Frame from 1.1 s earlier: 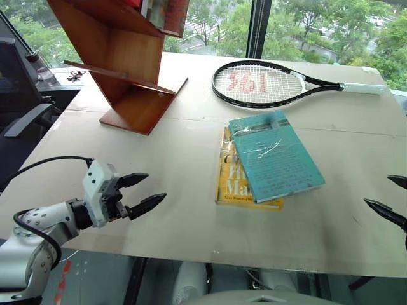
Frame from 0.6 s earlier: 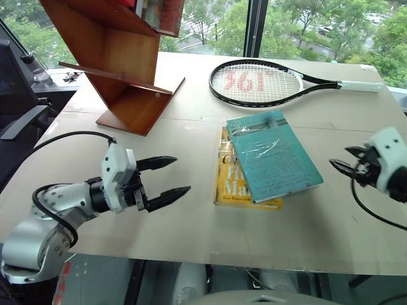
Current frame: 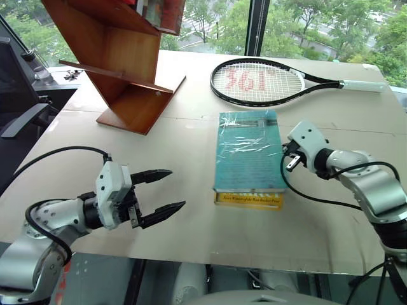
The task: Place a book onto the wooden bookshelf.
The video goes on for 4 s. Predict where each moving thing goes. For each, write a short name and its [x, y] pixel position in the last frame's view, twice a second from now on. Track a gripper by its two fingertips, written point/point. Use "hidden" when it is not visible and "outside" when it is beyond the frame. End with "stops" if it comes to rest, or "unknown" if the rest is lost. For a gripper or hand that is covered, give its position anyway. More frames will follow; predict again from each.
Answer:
teal plastic-wrapped book: [249, 151] [243, 151] [243, 151] [243, 151] [234, 106] [222, 51] [148, 56] [118, 61] [114, 62]
left gripper: [172, 172]/[186, 201] [156, 157]/[174, 170] [188, 154]/[198, 154] [221, 153]/[225, 147] [200, 114]/[202, 114] [172, 66]/[175, 68] [124, 54]/[124, 54] [113, 80]/[117, 85] [126, 124]/[138, 139]
right gripper: [280, 146]/[273, 154] [315, 149]/[307, 160] [323, 164]/[305, 189] [328, 172]/[303, 205] [319, 160]/[297, 193] [307, 143]/[290, 175] [298, 134]/[282, 168] [294, 130]/[278, 164] [293, 125]/[278, 160]

